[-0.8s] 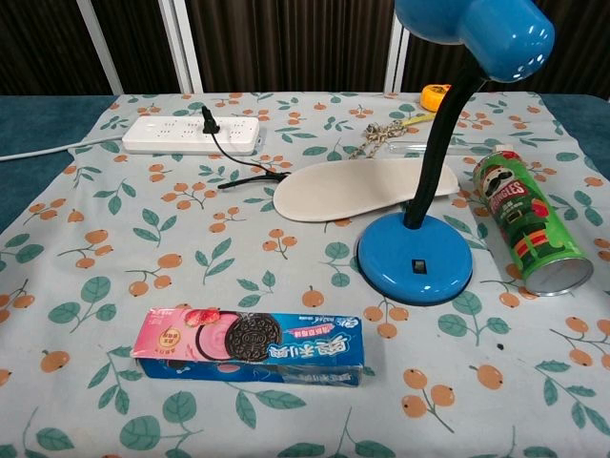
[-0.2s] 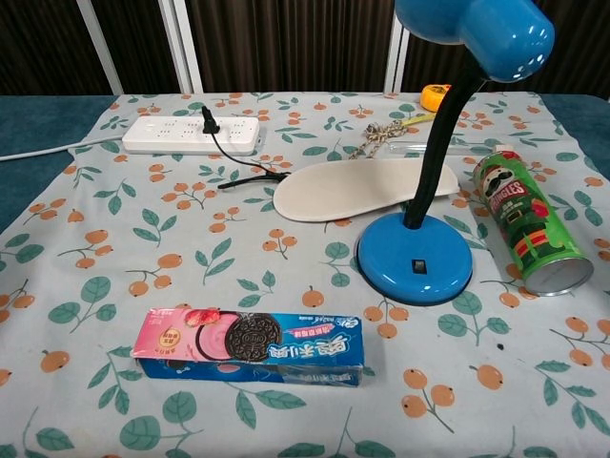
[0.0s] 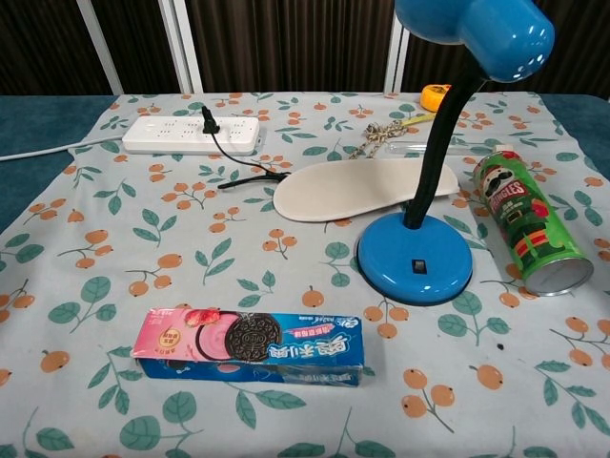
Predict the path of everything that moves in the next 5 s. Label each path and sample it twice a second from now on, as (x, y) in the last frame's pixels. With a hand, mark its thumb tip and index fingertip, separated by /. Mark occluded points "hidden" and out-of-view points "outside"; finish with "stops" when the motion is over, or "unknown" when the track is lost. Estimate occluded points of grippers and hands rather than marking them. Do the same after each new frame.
right robot hand: outside outside (608, 286)/(579, 202) (587, 318)/(489, 232) (537, 328)/(437, 246) (510, 333)/(419, 260) (508, 336)/(417, 267) (512, 338)/(417, 267) (508, 341)/(417, 268) (504, 342)/(415, 270) (547, 239)/(497, 193)

